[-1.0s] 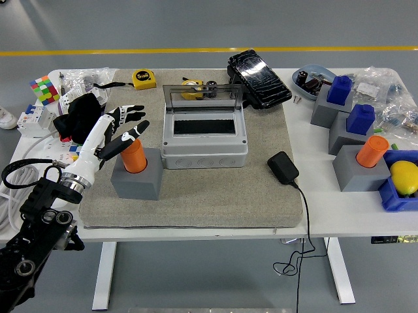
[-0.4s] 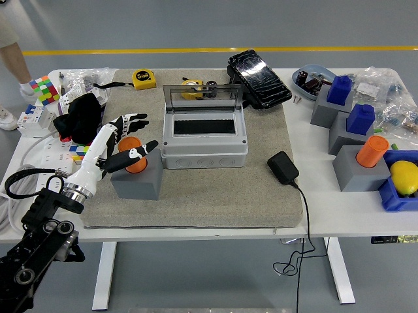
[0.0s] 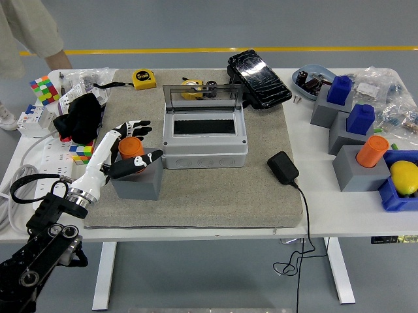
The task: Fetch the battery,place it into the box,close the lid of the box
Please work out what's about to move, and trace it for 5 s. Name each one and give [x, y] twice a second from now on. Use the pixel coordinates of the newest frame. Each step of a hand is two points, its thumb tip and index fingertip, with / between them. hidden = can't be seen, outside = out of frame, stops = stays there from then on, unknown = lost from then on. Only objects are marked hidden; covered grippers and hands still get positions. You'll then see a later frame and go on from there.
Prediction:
orange cylindrical battery: [133, 155] [133, 155] [133, 155] [133, 155] [135, 146] [168, 134] [197, 129] [210, 123] [214, 123] [208, 132] hidden
black and white robot hand: [161, 153]/[150, 122] [161, 160]/[150, 128] [165, 157]/[152, 138] [165, 150]/[149, 148] [167, 138]/[152, 141] [203, 139]/[186, 131] [228, 144]/[217, 127] [236, 144]/[232, 126] [238, 144]/[239, 123] [241, 145]/[249, 110] [248, 136]/[255, 86]
human hand on the left: outside [15, 17]/[15, 27] [57, 52]/[56, 59] [66, 57]/[65, 63] [105, 48]/[102, 54] [103, 47]/[100, 53] [98, 53]/[95, 59] [99, 55]/[96, 61] [100, 56]/[98, 62] [102, 57]/[100, 64] [103, 57]/[102, 64]
human hand on the right: outside outside outside [214, 18]/[219, 28] [195, 59]/[199, 74] [189, 84]/[198, 100] stops

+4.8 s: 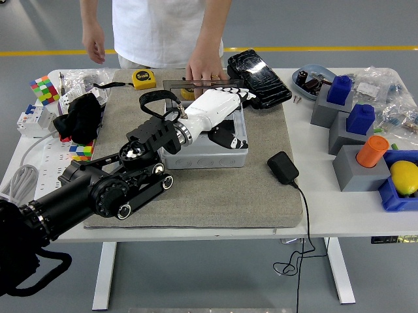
transparent box lid: [203, 94] [203, 97] [203, 99] [203, 102] [204, 114] [204, 121] stops
black and white robot hand: [247, 146]/[255, 97] [249, 121]/[253, 68] [243, 126]/[241, 77] [238, 136]/[233, 89] [239, 159]/[238, 117] [237, 153]/[233, 113] [193, 110]/[181, 84] [137, 91]/[123, 78] [123, 96]/[110, 84] [117, 100]/[104, 88] [118, 100]/[104, 88]
human hand on the left: [103, 57]/[102, 64] [103, 57]/[101, 64] [103, 56]/[102, 63] [105, 54]/[103, 61] [108, 43]/[105, 49] [65, 28]/[68, 38] outside outside outside outside outside
human hand on the right: [189, 86]/[199, 101] [189, 85]/[199, 101] [189, 85]/[199, 101] [190, 85]/[199, 101] [191, 86]/[199, 102] [104, 58]/[112, 70] outside outside outside outside outside

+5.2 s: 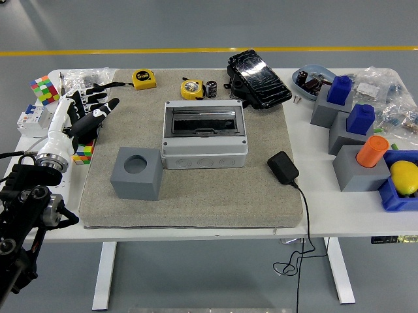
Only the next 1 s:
black and white robot hand: [118, 100]/[104, 88] [109, 96]/[94, 85] [110, 95]/[96, 84]

